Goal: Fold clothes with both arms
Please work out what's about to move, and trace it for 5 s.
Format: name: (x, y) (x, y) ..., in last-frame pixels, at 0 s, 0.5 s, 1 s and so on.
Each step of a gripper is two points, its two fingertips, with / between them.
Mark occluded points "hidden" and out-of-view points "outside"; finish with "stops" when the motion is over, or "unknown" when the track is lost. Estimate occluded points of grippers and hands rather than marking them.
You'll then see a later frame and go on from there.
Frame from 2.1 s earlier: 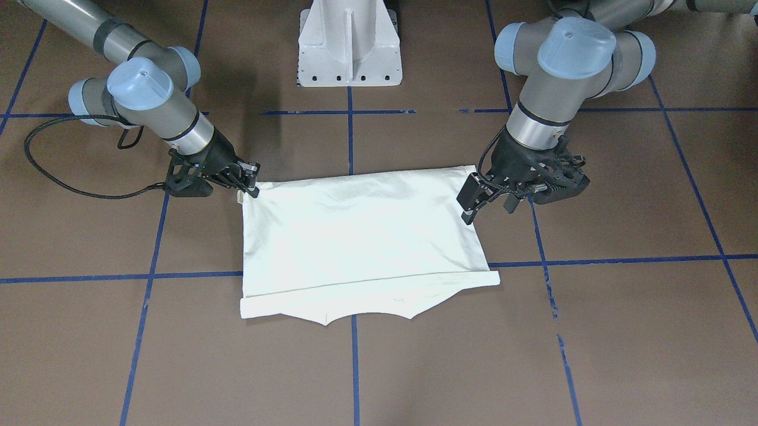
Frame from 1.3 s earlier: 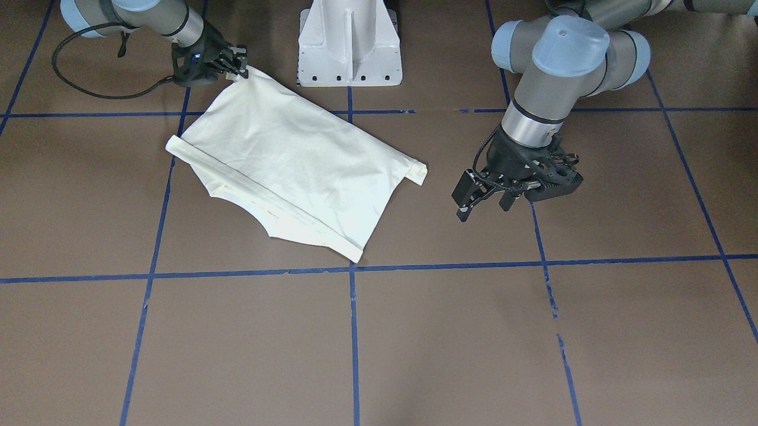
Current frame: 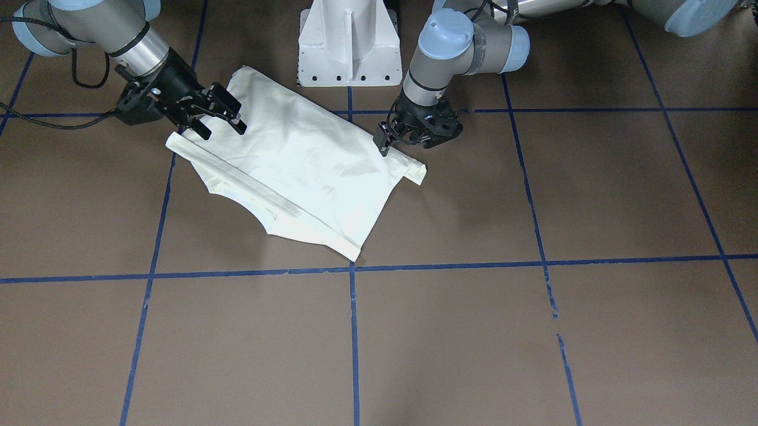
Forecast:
white shirt: (295, 164) (295, 165) (296, 165) (307, 179) (331, 207) (355, 235) (359, 241) stops
robot's left gripper: (410, 144)/(381, 154) (409, 151)/(387, 160) (404, 157)/(394, 161) (410, 175)/(410, 175) (433, 249)/(433, 250) (432, 311)/(432, 311) (437, 323)/(437, 323) (456, 316)/(422, 328) (472, 259)/(428, 267) (479, 212)/(433, 216) (481, 211)/(436, 214)
robot's right gripper: (244, 132)/(211, 137) (248, 137)/(216, 142) (254, 138)/(221, 143) (252, 139)/(219, 144) (248, 141)/(215, 146) (242, 144)/(210, 148) (242, 146)/(209, 150) (243, 153)/(210, 155) (285, 154)/(244, 155) (320, 143)/(280, 143) (323, 153)/(285, 152)

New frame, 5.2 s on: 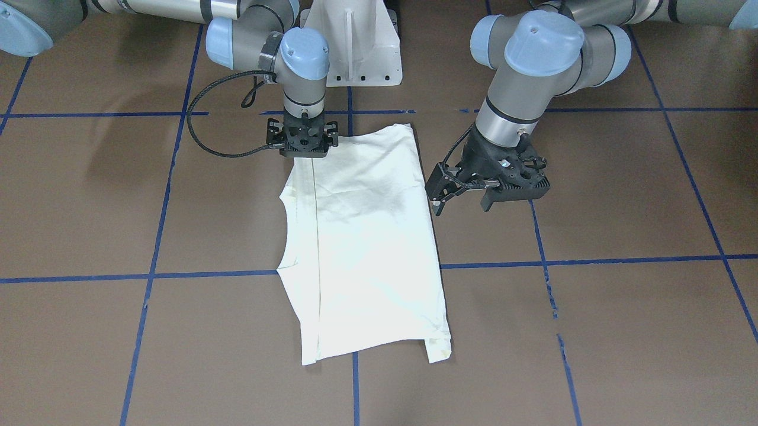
robot's left gripper: (481, 212)/(436, 215) (481, 214)/(436, 218) (478, 217)/(434, 221) (476, 217)/(432, 220) (474, 216)/(430, 219) (474, 216)/(429, 219) (440, 184)/(403, 192) (416, 142)/(386, 152) (412, 124)/(385, 134) (411, 129)/(389, 137) (414, 136)/(394, 144)
robot's right gripper: (319, 154)/(282, 153) (315, 154)/(277, 154) (312, 155)/(274, 154) (306, 160)/(267, 159) (285, 166)/(245, 165) (271, 166)/(230, 166) (294, 153)/(251, 157) (305, 145)/(263, 153) stops

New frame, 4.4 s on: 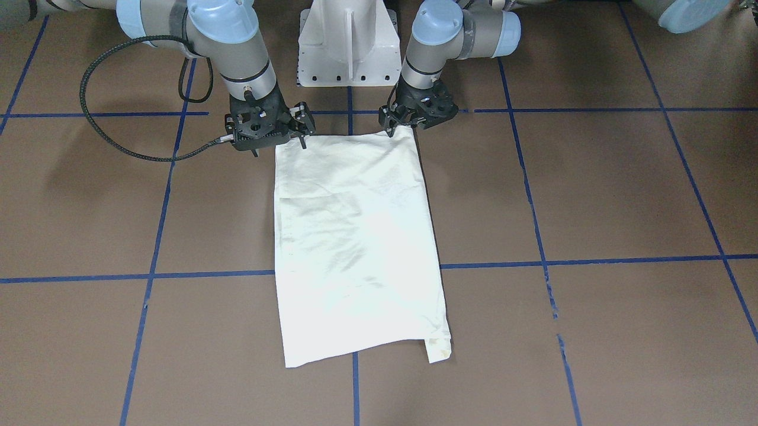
robot's right gripper: (303, 147)/(260, 154) (303, 147)/(259, 155) (302, 147)/(259, 155) (302, 147)/(259, 154) (319, 139)/(280, 135) (333, 148)/(301, 137) (324, 151)/(295, 137) (322, 150)/(293, 136) (321, 148)/(303, 139) (320, 148)/(306, 141) (317, 147)/(315, 146)

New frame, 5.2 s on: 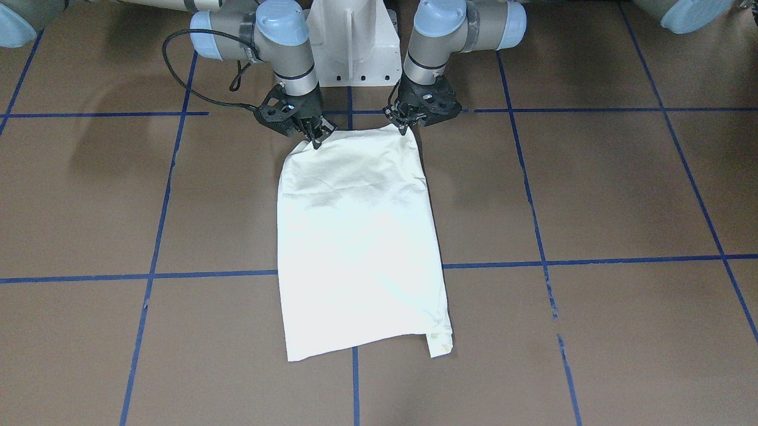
white shirt: (359, 240) (357, 223) (355, 205) (353, 194) (354, 212) (355, 226) (356, 241) (357, 252) (357, 261) (358, 267) (358, 267)
robot's left gripper: (403, 133)/(401, 134) (399, 123)/(397, 124) (387, 91)/(384, 92) (388, 84)/(385, 84) (403, 139)/(400, 139) (419, 203)/(417, 204) (423, 229)/(421, 230) (422, 248)/(420, 249) (420, 261)/(417, 262) (455, 284)/(428, 298) (473, 267)/(439, 283)
robot's right gripper: (318, 147)/(316, 147) (318, 140)/(317, 140) (318, 100)/(316, 99) (314, 103)/(312, 103) (309, 154)/(307, 153) (313, 226)/(311, 225) (313, 247)/(311, 246) (313, 262)/(312, 261) (315, 275)/(309, 271) (314, 288)/(285, 267) (310, 286)/(272, 265)

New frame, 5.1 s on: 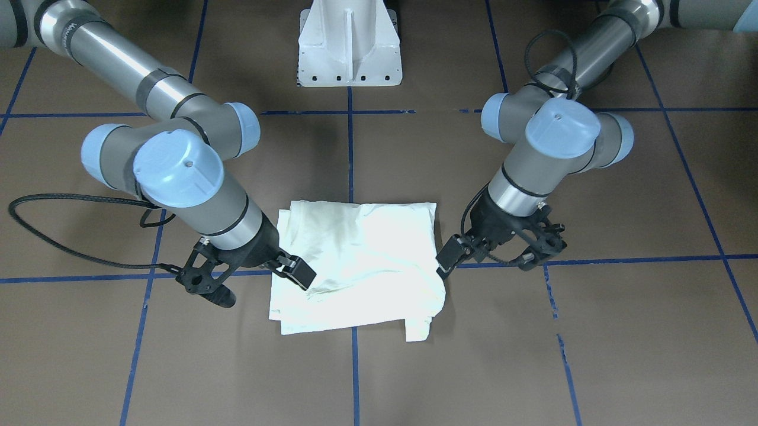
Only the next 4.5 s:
robot's left gripper: (474, 263)/(440, 278) (546, 238)/(513, 244) outside/(719, 235) outside outside outside outside outside stops
robot's right gripper: (308, 286)/(269, 265) (208, 294)/(164, 284) (56, 295)/(5, 298) outside outside outside outside outside stops

